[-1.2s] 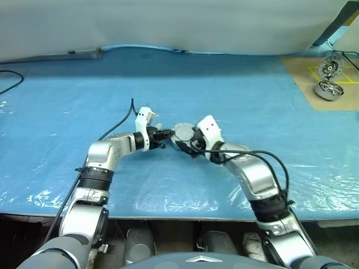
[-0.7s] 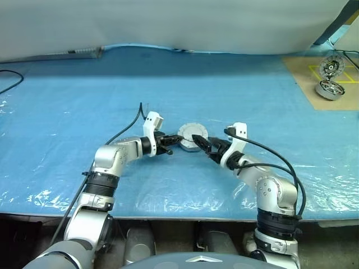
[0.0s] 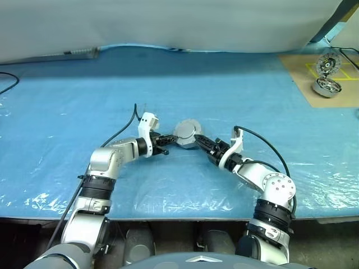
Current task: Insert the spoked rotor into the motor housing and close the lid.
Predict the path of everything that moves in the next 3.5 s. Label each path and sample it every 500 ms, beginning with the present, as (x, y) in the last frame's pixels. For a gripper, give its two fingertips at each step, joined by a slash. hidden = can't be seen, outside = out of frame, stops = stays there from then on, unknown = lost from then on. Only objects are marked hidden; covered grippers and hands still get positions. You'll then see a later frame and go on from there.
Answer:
round gray motor housing with lid: (188, 134) (191, 127) (193, 118) (183, 110) (175, 115) (172, 118) (161, 118) (156, 119)
left gripper: (178, 137)/(176, 140) (172, 123)/(169, 127) (165, 109)/(163, 116) (168, 110)/(167, 127) (172, 109)/(170, 129) (171, 113)/(167, 127) (163, 111)/(156, 126) (160, 113)/(151, 128)
right gripper: (194, 135)/(197, 143) (197, 129)/(199, 137) (198, 121)/(199, 129) (188, 114)/(190, 122) (182, 120)/(183, 127) (183, 126)/(186, 129) (188, 134)/(205, 132) (186, 142)/(206, 135)

